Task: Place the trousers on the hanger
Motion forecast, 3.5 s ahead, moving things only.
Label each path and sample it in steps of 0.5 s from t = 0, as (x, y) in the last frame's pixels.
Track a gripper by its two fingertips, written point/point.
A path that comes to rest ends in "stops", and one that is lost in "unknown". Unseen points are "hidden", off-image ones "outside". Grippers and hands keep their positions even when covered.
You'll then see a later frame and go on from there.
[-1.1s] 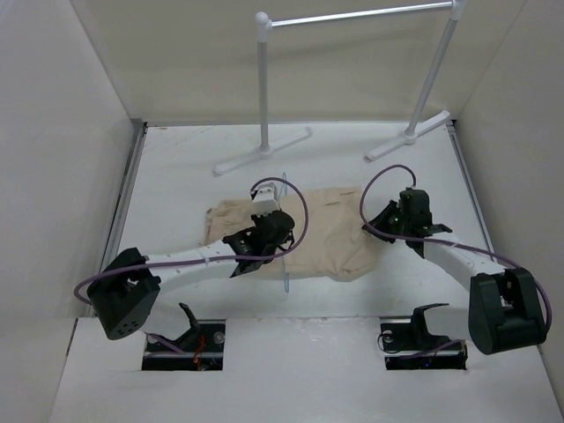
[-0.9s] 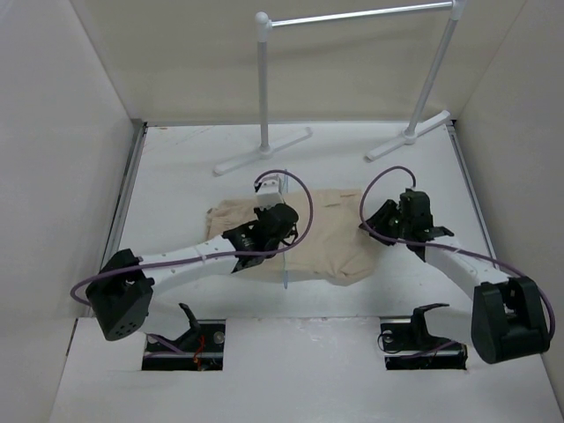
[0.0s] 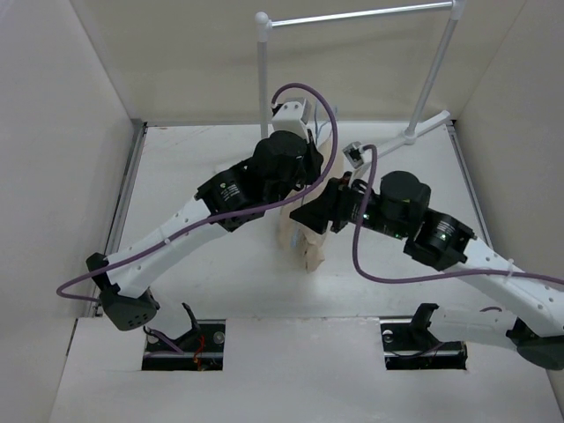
beige trousers: (311, 204) (312, 205) (296, 231) (325, 168) (362, 128) (381, 130) (380, 119) (384, 118)
light blue hanger: (308, 174) (309, 174) (308, 174) (341, 105) (385, 62) (397, 65) stops
robot's left gripper: (320, 156)/(322, 156) (319, 157)/(322, 157) (294, 148)/(323, 148) (218, 158)/(255, 149) (215, 222)/(247, 210) (218, 228)/(248, 214) (213, 228)/(241, 211) (231, 235)/(263, 223)
robot's right gripper: (291, 210)/(302, 205) (294, 203)/(297, 202) (298, 198)/(298, 198) (330, 122)/(330, 122) (370, 72)/(370, 72) (378, 78)/(385, 83) (384, 85)/(404, 99) (400, 192)/(420, 211)

